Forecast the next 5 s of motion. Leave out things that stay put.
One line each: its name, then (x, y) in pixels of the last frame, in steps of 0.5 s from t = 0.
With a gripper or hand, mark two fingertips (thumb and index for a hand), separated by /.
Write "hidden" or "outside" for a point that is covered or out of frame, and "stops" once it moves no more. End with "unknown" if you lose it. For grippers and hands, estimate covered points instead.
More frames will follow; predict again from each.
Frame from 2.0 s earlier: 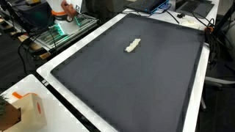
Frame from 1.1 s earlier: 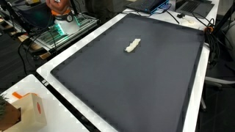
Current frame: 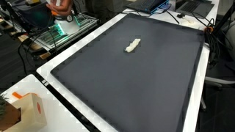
white dough scraper with markers: hidden hidden hidden hidden hidden (69, 1) (95, 3) (108, 11) (121, 18) (124, 24) (126, 28)
human hand: (47, 5)/(52, 1) (105, 6)/(106, 10) outside outside outside outside outside outside outside outside outside
gripper: outside outside outside outside outside outside (97, 6)/(97, 5) (112, 12)/(112, 11) (118, 22)/(118, 21) (121, 27)/(121, 26) (123, 30)/(123, 29)

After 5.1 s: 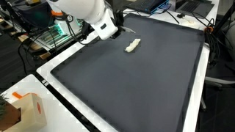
white dough scraper with markers: (127, 29) (127, 30) (128, 30) (125, 25) (123, 20) (120, 16) (119, 12) (121, 13) (127, 18) (127, 25) (127, 28)
gripper: (123, 31)/(123, 30) (124, 31)/(124, 30) (124, 32)/(125, 31) (124, 30)/(124, 29) (120, 25)/(120, 25) (120, 20)/(121, 19) (119, 16)/(119, 16) (120, 16)/(120, 16) (128, 21)/(128, 21) (126, 28)/(127, 28) (126, 31)/(126, 31)

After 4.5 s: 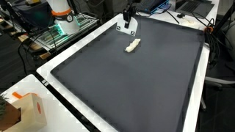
white dough scraper with markers: (127, 25) (127, 28) (127, 31) (127, 33) (128, 35) (129, 35) (131, 35) (132, 33) (134, 30) (135, 26) (133, 22)
gripper: (126, 28)/(127, 28) (126, 31)/(126, 31) (126, 33)/(126, 33) (126, 35)/(127, 35) (128, 37)/(128, 37) (129, 37)/(130, 38) (130, 37)/(130, 37) (132, 36)/(133, 36) (135, 32)/(135, 32) (135, 28)/(135, 28) (134, 25)/(134, 25)

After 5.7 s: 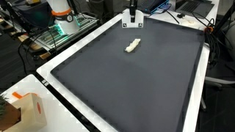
white dough scraper with markers: (133, 19) (133, 19) (134, 23) (135, 27) (137, 31) (138, 33) (140, 35) (138, 35) (134, 35) (127, 35) (130, 35)
gripper: (133, 22)/(133, 22) (133, 22)/(133, 22) (134, 24)/(134, 24) (136, 30)/(136, 30) (137, 34)/(137, 34) (140, 36)/(140, 36) (140, 38)/(140, 37) (139, 38)/(139, 38) (134, 37)/(134, 37) (128, 37)/(128, 37) (129, 37)/(129, 37)

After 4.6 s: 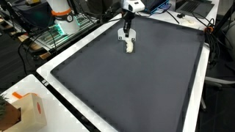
white dough scraper with markers: (127, 35) (131, 35) (141, 36) (141, 36) (134, 36) (126, 37) (122, 36) (120, 36) (126, 37) (130, 36) (135, 36)
gripper: (127, 37)/(127, 37) (131, 37)/(131, 37) (141, 38)/(141, 38) (141, 39)/(141, 38) (134, 39)/(134, 38) (127, 39)/(127, 39) (122, 39)/(122, 38) (120, 38)/(120, 38) (128, 39)/(128, 39) (138, 39)/(138, 39) (139, 38)/(139, 38)

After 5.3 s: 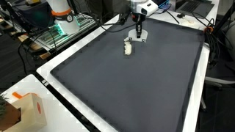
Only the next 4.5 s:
white dough scraper with markers: (138, 36) (135, 30) (135, 22) (135, 13) (135, 10) (134, 8) (135, 10) (136, 12) (137, 15) (135, 22)
gripper: (138, 38)/(138, 38) (136, 33)/(136, 33) (137, 25)/(137, 25) (136, 16)/(136, 16) (135, 10)/(135, 10) (135, 10)/(135, 10) (140, 11)/(140, 10) (141, 14)/(141, 13) (138, 18)/(138, 18) (133, 24)/(133, 23)

